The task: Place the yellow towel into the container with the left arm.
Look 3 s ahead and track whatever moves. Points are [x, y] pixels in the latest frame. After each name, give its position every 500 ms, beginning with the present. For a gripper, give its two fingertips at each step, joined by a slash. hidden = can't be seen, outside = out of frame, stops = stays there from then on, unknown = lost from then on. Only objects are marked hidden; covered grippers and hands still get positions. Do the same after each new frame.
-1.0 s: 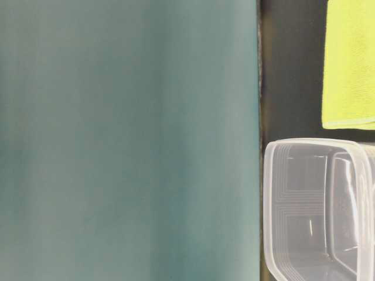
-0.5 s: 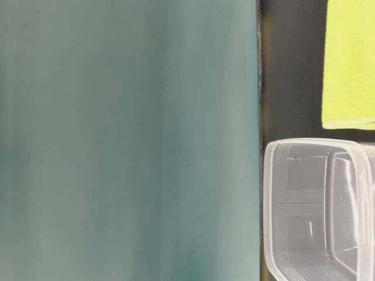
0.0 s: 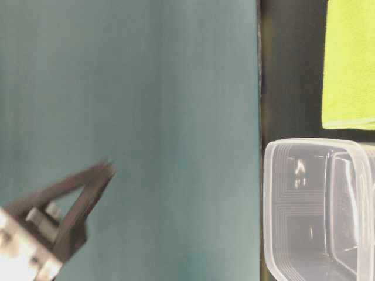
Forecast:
yellow towel: [351, 63] [351, 63] [351, 63] [350, 60] [334, 90] [310, 143] [287, 196]
black robot gripper: [108, 162]/[114, 170] [250, 47]/[254, 57] outside [357, 18]/[357, 26] [337, 59]/[337, 68] [304, 125]/[304, 134] [271, 190]/[271, 200]

